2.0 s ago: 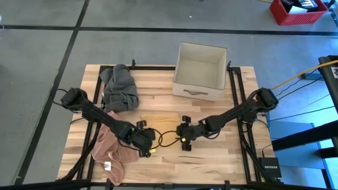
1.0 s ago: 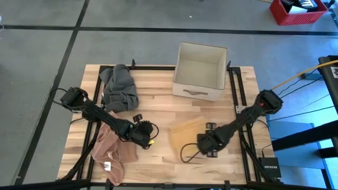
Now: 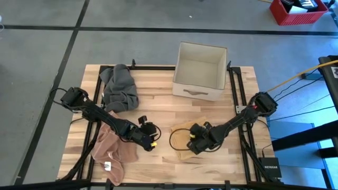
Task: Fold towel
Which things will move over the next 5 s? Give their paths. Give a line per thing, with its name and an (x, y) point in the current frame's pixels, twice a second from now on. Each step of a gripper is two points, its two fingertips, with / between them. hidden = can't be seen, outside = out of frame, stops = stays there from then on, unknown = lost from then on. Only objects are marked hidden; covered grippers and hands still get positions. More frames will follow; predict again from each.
yellow towel: (193, 139) (211, 131) (213, 130) (221, 127) stops
grey towel: (119, 89) (119, 89) (119, 89) (119, 89) (119, 89) (119, 89) (120, 90) (151, 117) (168, 132) stops
robot's left gripper: (156, 129)/(158, 134) (156, 129)/(158, 134) (156, 131)/(157, 136) (156, 131)/(157, 136) (156, 129)/(157, 134) (129, 111)/(132, 116) (135, 111)/(137, 114) (166, 137)/(166, 137) (159, 142)/(158, 148) (154, 151)/(154, 156) (158, 155)/(158, 159)
robot's right gripper: (191, 138)/(195, 133) (207, 134)/(204, 129) (207, 133)/(210, 128) (221, 132)/(221, 126) (194, 150)/(195, 143) (187, 157)/(187, 151) stops

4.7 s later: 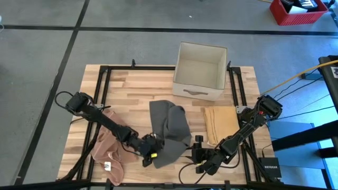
grey towel: (170, 133) (168, 132) (163, 132) (158, 132) (162, 134) (170, 137) (177, 139) stops
robot's left gripper: (156, 154)/(156, 159) (159, 160)/(159, 160) (128, 147)/(128, 147) (138, 153)/(138, 153) (138, 153)/(138, 154) (138, 156)/(138, 156) (130, 150)/(130, 150) stops
robot's right gripper: (185, 156)/(186, 149) (186, 156)/(186, 149) (180, 144)/(180, 138) (167, 128)/(166, 122) (174, 124)/(174, 124) (201, 141)/(201, 141) (214, 150)/(214, 150) (202, 154)/(202, 147) (163, 144)/(160, 137) (159, 153)/(154, 148) (152, 146)/(152, 146)

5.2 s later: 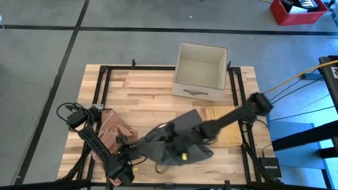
grey towel: (176, 140) (180, 135) (166, 110) (177, 109) (172, 118) (172, 124) (174, 123) (176, 122) (178, 124) (181, 128) (186, 132)
robot's left gripper: (130, 145)/(130, 145) (142, 127)/(143, 127) (133, 86)/(134, 86) (140, 102)/(140, 102) (143, 130)/(143, 130) (140, 148)/(140, 148) (159, 147)/(159, 147) (171, 140)/(171, 141) (177, 141)/(177, 141) (161, 132)/(162, 138) (144, 131)/(147, 135)
robot's right gripper: (163, 140)/(163, 140) (190, 123)/(190, 123) (195, 85)/(195, 85) (198, 103)/(198, 103) (190, 126)/(190, 125) (204, 144)/(204, 138) (183, 155)/(184, 147) (170, 145)/(171, 137) (173, 142)/(173, 141) (195, 150)/(195, 149) (200, 146)/(200, 146)

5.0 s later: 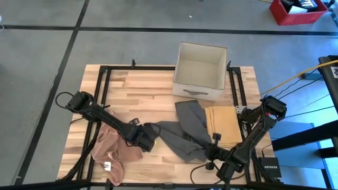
grey towel: (186, 132) (186, 132) (186, 132) (185, 132) (185, 132) (184, 130) (182, 124) (180, 118) (178, 111) (177, 102) (176, 99)
robot's left gripper: (144, 131)/(147, 135) (150, 134)/(152, 139) (153, 134)/(156, 138) (149, 137)/(152, 141) (149, 137)/(153, 140) (152, 135)/(156, 138) (151, 131)/(151, 131) (134, 118)/(134, 118) (129, 92)/(129, 92) (127, 90)/(127, 91) (117, 68)/(117, 68)
robot's right gripper: (200, 146)/(200, 146) (199, 146)/(199, 145) (199, 146)/(199, 145) (199, 146)/(199, 146) (199, 146)/(199, 146) (199, 146)/(199, 146) (198, 146)/(198, 146) (203, 125)/(203, 125) (213, 91)/(213, 91) (216, 86)/(216, 86) (223, 73)/(223, 73)

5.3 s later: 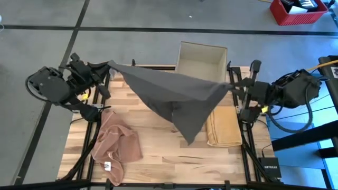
grey towel: (176, 99) (176, 117) (175, 124) (174, 130) (174, 130) (174, 130) (174, 130) (174, 130) (174, 126) (176, 108) (177, 82)
robot's left gripper: (113, 63)/(113, 63) (129, 102)/(129, 103) (137, 135)/(137, 135) (140, 138)/(140, 138) (141, 139)/(141, 139) (142, 140)/(142, 140) (142, 139)/(142, 139) (142, 140)/(142, 140) (146, 133)/(146, 134) (133, 80)/(133, 81) (117, 45)/(117, 45)
robot's right gripper: (221, 86)/(221, 85) (209, 116)/(209, 116) (198, 144)/(198, 144) (201, 150)/(200, 147) (202, 161)/(200, 153) (207, 161)/(204, 154) (202, 156)/(199, 152) (199, 152)/(199, 152) (208, 136)/(208, 136) (222, 80)/(223, 79) (239, 42)/(239, 42)

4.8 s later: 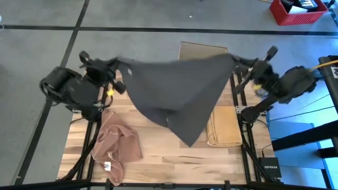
grey towel: (175, 93) (179, 69) (177, 66) (173, 63) (167, 65) (164, 83) (166, 113) (165, 133) (170, 114) (168, 117) (167, 120)
robot's left gripper: (122, 58)/(122, 58) (117, 38)/(117, 38) (105, 30)/(105, 31) (98, 24)/(98, 25) (100, 19)/(100, 19) (123, 58)/(123, 58) (129, 119)/(129, 119) (119, 128)/(119, 129) (120, 73)/(120, 73) (91, 42)/(91, 42) (125, 139)/(125, 140)
robot's right gripper: (232, 57)/(232, 56) (249, 28)/(249, 28) (253, 24)/(253, 24) (241, 20)/(242, 20) (231, 14)/(231, 14) (219, 49)/(219, 49) (216, 106)/(216, 106) (219, 109)/(219, 109) (223, 60)/(223, 60) (226, 41)/(226, 41) (226, 119)/(226, 119)

